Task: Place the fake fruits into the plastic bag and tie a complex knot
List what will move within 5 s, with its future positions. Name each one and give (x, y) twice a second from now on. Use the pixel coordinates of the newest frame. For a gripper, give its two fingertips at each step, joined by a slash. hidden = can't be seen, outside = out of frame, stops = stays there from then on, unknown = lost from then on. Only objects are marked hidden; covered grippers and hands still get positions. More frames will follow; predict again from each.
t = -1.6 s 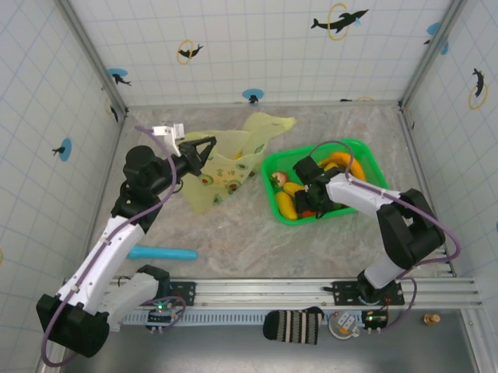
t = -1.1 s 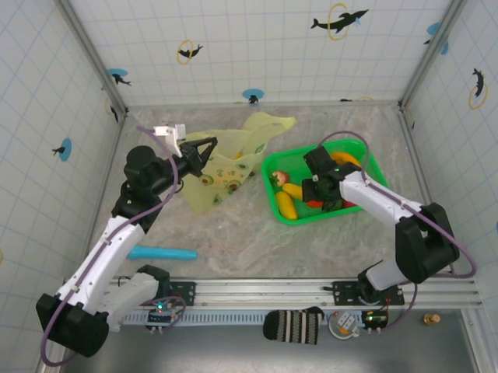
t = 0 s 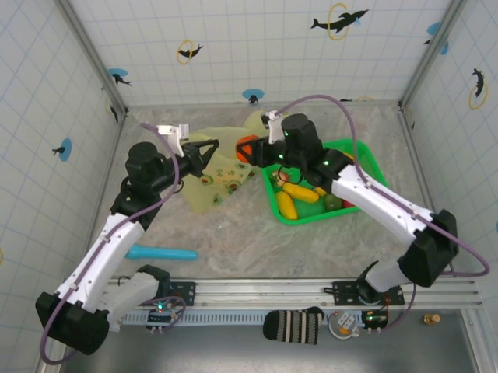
round orange fruit: (247, 149) (235, 154) (223, 160) (216, 177) (211, 190) stops
yellow mango: (300, 193) (300, 193) (300, 193) (300, 193) (300, 193) (300, 193) hidden (302, 193) (304, 188) (303, 178) (282, 169)
robot's left gripper: (217, 142)/(217, 142) (217, 139)/(217, 140) (217, 137)/(217, 137) (217, 136)/(217, 137) (210, 137)/(210, 137) (210, 136)/(210, 136) (211, 133)/(211, 133) (213, 140)/(213, 140) (213, 142)/(214, 142) (211, 141)/(211, 141) (209, 140)/(209, 140)
robot's right gripper: (239, 147)/(254, 144) (226, 143)/(241, 141) (210, 158)/(227, 155) (206, 161)/(228, 157) (219, 147)/(242, 141) (254, 169)/(266, 161) (292, 190)/(311, 185) (291, 197)/(310, 188) (296, 194)/(306, 191) (301, 184)/(311, 181) (277, 177)/(286, 169)

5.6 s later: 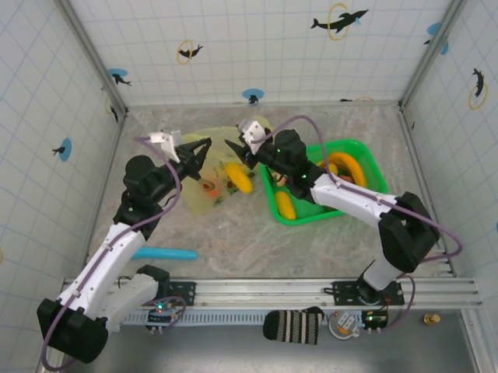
yellow mango: (239, 177) (252, 205) (254, 206) (259, 207) (244, 169) (231, 140) (230, 148) (230, 158) stops
robot's right gripper: (227, 140)/(237, 127) (240, 167)/(249, 156) (240, 203)/(252, 189) (247, 203)/(253, 197) (237, 170)/(244, 164) (221, 137)/(228, 130) (218, 145)/(229, 131) (220, 148)/(230, 135) (287, 138)/(303, 132) (316, 171)/(335, 177) (317, 177)/(335, 183)

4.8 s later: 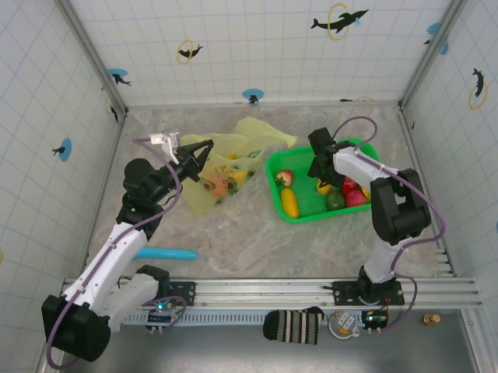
yellow plastic bag with avocado print: (227, 162) (227, 162) (227, 162) (227, 162) (227, 162) (227, 162) (227, 162) (227, 161) (228, 155) (234, 150) (241, 145)
round orange fruit: (219, 187) (219, 187) (219, 187) (219, 187) (219, 187) (219, 187) (219, 187) (219, 187) (222, 186) (227, 178) (232, 171)
yellow mango: (327, 179) (328, 176) (326, 169) (303, 152) (252, 151) (245, 154) (238, 156) (233, 158) hidden hidden hidden
robot's left gripper: (211, 142)/(211, 142) (212, 142)/(212, 142) (212, 142)/(212, 142) (212, 142)/(212, 142) (211, 142)/(211, 142) (213, 143)/(213, 143) (213, 144)/(214, 144) (213, 143)/(213, 143) (206, 125)/(207, 125) (190, 82)/(190, 82) (213, 121)/(213, 121)
robot's right gripper: (317, 173)/(335, 180) (319, 178)/(332, 183) (324, 166)/(337, 171) (292, 156)/(303, 151) (239, 156)/(248, 141) (223, 152)/(229, 138) (215, 170)/(219, 149) (228, 140)/(239, 124) (252, 111)/(268, 100) (258, 81)/(279, 73) (252, 124)/(272, 115)

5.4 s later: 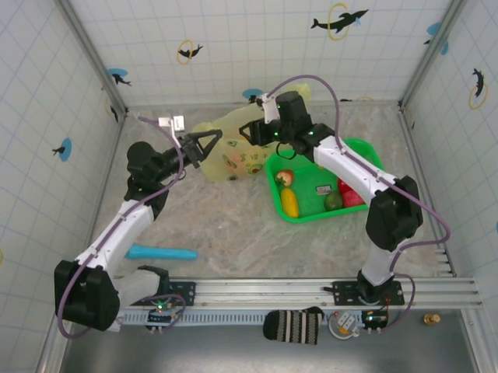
yellow mango: (289, 203) (289, 203) (289, 203) (293, 203) (298, 202) (299, 202) (299, 202) (293, 175) (271, 135) (256, 117) (246, 138)
robot's left gripper: (221, 132)/(221, 132) (227, 142)/(227, 142) (224, 142)/(224, 142) (220, 140)/(220, 140) stops
robot's right gripper: (241, 130)/(256, 125) (255, 126)/(267, 120) (294, 184)/(309, 183) (286, 198)/(303, 197) (292, 195)/(305, 194) (294, 185)/(309, 185) (293, 201)/(303, 199) (293, 181)/(301, 179) (268, 128)/(276, 123) (252, 119)/(261, 113) (244, 122)/(258, 110)

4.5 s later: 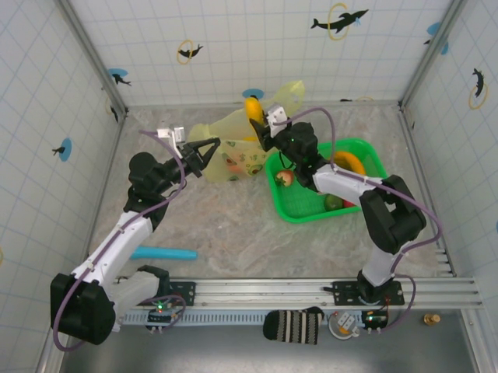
yellow mango: (255, 117) (246, 139) (249, 140) stops
strawberry with green leaves: (284, 178) (284, 178) (284, 178) (284, 178) (284, 178) hidden hidden hidden hidden hidden (303, 149)
robot's right gripper: (251, 119)/(261, 112) (245, 121)/(259, 110) (283, 127)/(296, 122) (290, 177)/(304, 179) (280, 175)/(296, 182) (282, 177)/(297, 182) (285, 172)/(308, 179) (294, 167)/(312, 177) (296, 172)/(311, 180) (300, 171)/(314, 176) (296, 162)/(310, 165)

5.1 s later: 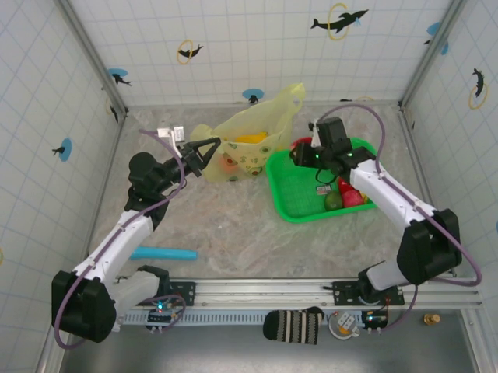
strawberry with green leaves: (303, 149) (261, 110) hidden hidden (238, 173) stops
dark green avocado: (334, 200) (334, 200) (334, 200) (334, 200) (334, 200) (333, 200) (332, 200) (315, 200) (300, 200) (305, 204) (304, 204)
red apple: (352, 198) (352, 198) (352, 198) (352, 198) (352, 198) (352, 198) (352, 198) (341, 200) (335, 202) (335, 202) (333, 189)
robot's right gripper: (291, 154)/(306, 156) (250, 117)/(265, 116) (242, 136)/(263, 135) (245, 135)/(271, 131) (302, 144)/(327, 142) (327, 190)/(357, 191) (333, 195)/(361, 198) (324, 190)/(351, 197) (321, 193)/(344, 199) (328, 200)/(345, 204) (325, 170)/(342, 175)

